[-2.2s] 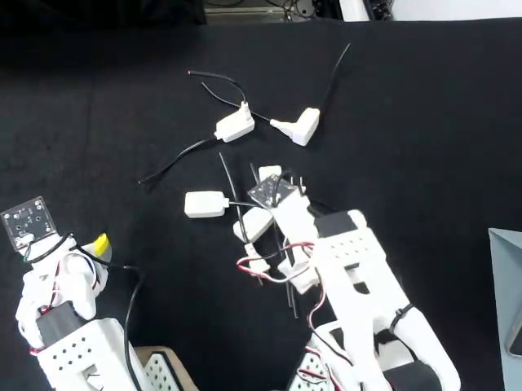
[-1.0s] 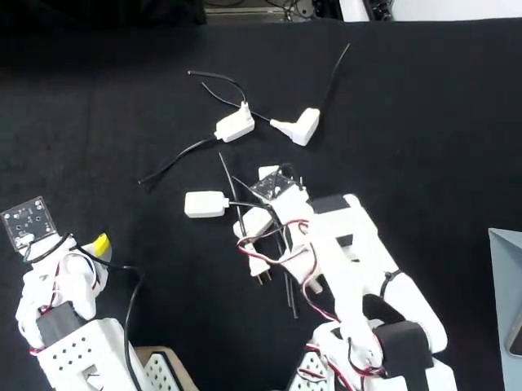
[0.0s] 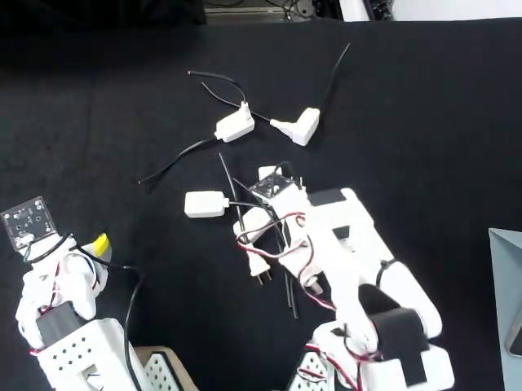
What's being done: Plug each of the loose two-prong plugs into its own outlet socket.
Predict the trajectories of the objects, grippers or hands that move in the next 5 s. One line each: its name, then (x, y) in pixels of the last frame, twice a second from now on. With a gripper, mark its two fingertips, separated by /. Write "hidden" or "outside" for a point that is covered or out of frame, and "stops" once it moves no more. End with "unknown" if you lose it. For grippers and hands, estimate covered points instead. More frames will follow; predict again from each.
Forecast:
white two-prong plug: (311, 279) hidden (306, 200) (305, 196) (304, 191) (303, 187) (303, 187) (303, 188) (303, 189) hidden hidden
white outlet socket: (206, 204) (206, 204) (206, 204) (206, 202) (208, 200) hidden hidden hidden (173, 227) stops
white two-prong plug: (257, 262) (257, 262) (257, 262) (256, 262) (255, 262) (243, 257) (235, 257) (235, 257) (235, 257) hidden hidden
left gripper: (51, 241)/(104, 234) (51, 236)/(105, 229) (83, 218)/(144, 217) (126, 202)/(181, 211) (163, 193)/(198, 210) (197, 185)/(211, 211) (193, 187)/(206, 209) (169, 223)/(184, 243) (156, 217)/(174, 238) (146, 214)/(174, 233) (138, 212)/(179, 227)
right gripper: (303, 280)/(317, 272) (306, 259)/(320, 251) (303, 224)/(317, 218) (299, 203)/(313, 199) (297, 197)/(311, 196) (295, 193)/(310, 193) (295, 193)/(310, 193) (295, 195)/(310, 195) (295, 195)/(310, 195) (271, 206)/(285, 204) (232, 224)/(244, 219)

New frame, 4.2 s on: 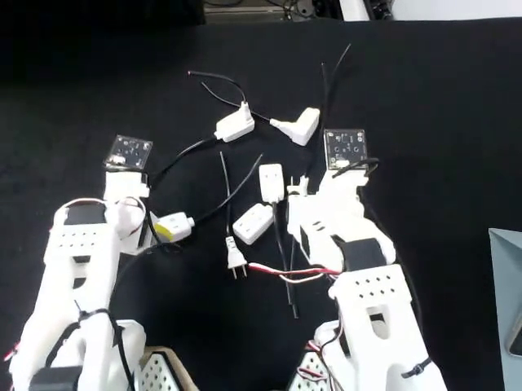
white two-prong plug: (303, 189) hidden hidden hidden (166, 222) hidden hidden hidden hidden hidden hidden
left gripper: (151, 215)/(170, 236) (143, 213)/(176, 231) (135, 211)/(182, 225) (114, 211)/(172, 217) (42, 217)/(100, 199) (51, 223)/(106, 210) (51, 223)/(106, 210) (51, 223)/(106, 210) (51, 223)/(106, 210) (52, 224)/(107, 212) (53, 225)/(108, 214)
right gripper: (295, 195)/(310, 195) (256, 214)/(269, 210) (216, 232)/(228, 225) (181, 243)/(192, 235) (162, 230)/(175, 222) (162, 231)/(175, 226) (165, 228)/(178, 223) (162, 232)/(175, 226) (165, 236)/(178, 230) (168, 238)/(180, 230) (172, 233)/(184, 224)

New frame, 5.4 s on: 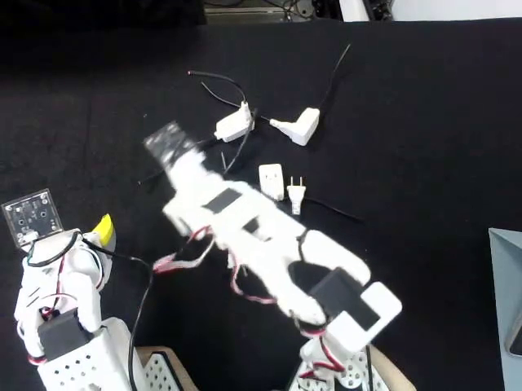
left gripper: (53, 225)/(108, 214) (55, 226)/(111, 218) (57, 228)/(112, 220) stops
right gripper: (184, 209)/(196, 200) (191, 185)/(204, 177) (207, 209)/(223, 199) (223, 233)/(242, 221) (225, 241)/(245, 228) (222, 244)/(242, 231) (219, 248)/(240, 234) (214, 258)/(237, 244) (222, 259)/(243, 246) (226, 258)/(246, 246) (225, 250)/(243, 239)

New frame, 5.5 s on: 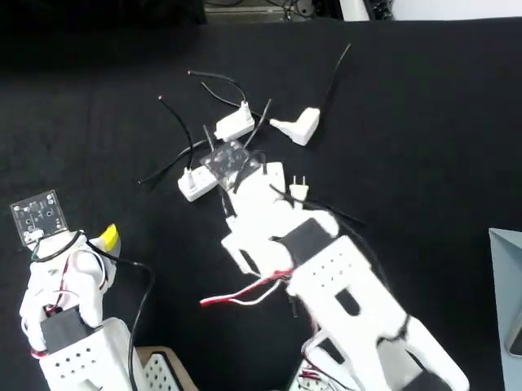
white two-prong plug: hidden hidden hidden hidden (237, 257) hidden (219, 219) (202, 233) hidden hidden hidden
left gripper: (59, 229)/(114, 224) (59, 229)/(114, 224) (59, 229)/(114, 224) (59, 229)/(114, 224) (59, 229)/(114, 224) (60, 228)/(115, 223) (78, 216)/(133, 209) (122, 198)/(176, 198) (147, 203)/(203, 214) (131, 199)/(187, 206) (147, 198)/(204, 215)
right gripper: (234, 230)/(249, 220) (238, 251)/(255, 239) (232, 257)/(250, 244) (230, 259)/(248, 247) (230, 261)/(244, 251) (227, 247)/(240, 238) (219, 231)/(231, 223) (199, 243)/(211, 235) (202, 244)/(212, 233) (250, 211)/(262, 203) (270, 207)/(283, 201)

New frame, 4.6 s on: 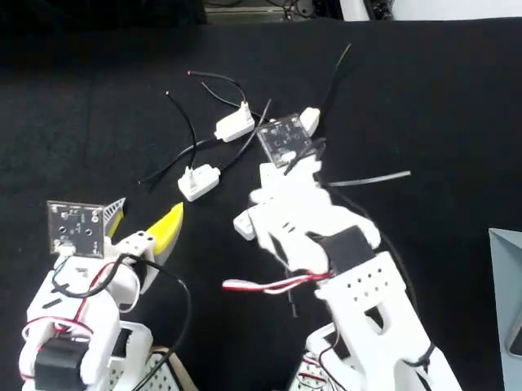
left gripper: (126, 198)/(182, 203) (153, 199)/(209, 218) (139, 195)/(199, 210) (131, 194)/(192, 204) (127, 194)/(188, 201) stops
right gripper: (261, 204)/(274, 196) (272, 208)/(285, 202) (255, 216)/(268, 208) (249, 220)/(261, 211) (248, 223)/(260, 213) (247, 226)/(259, 216) (245, 227)/(256, 217) (242, 228)/(253, 218) (239, 227)/(250, 217) (234, 216)/(246, 206) (235, 219)/(247, 209)

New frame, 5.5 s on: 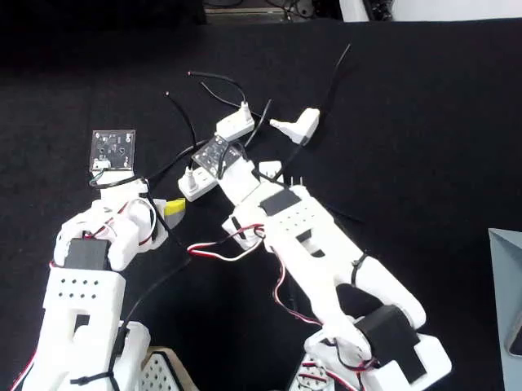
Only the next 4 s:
white outlet socket: (249, 224) (247, 226) hidden (208, 209) stops
white outlet socket: (271, 180) (267, 175) (259, 162) stops
white two-prong plug: (297, 195) (290, 193) (277, 188) hidden hidden hidden hidden hidden (286, 246)
left gripper: (124, 195)/(185, 200) (112, 196)/(173, 197) (82, 197)/(144, 189) (81, 200)/(143, 194) (85, 206)/(146, 205) (89, 211)/(148, 213) (90, 212)/(149, 216) stops
right gripper: (237, 226)/(249, 216) (223, 222)/(235, 212) (197, 209)/(208, 199) (236, 205)/(256, 193) (268, 204)/(287, 195) (274, 204)/(289, 195) (286, 219)/(295, 208) (304, 249)/(305, 234) (297, 249)/(307, 233)

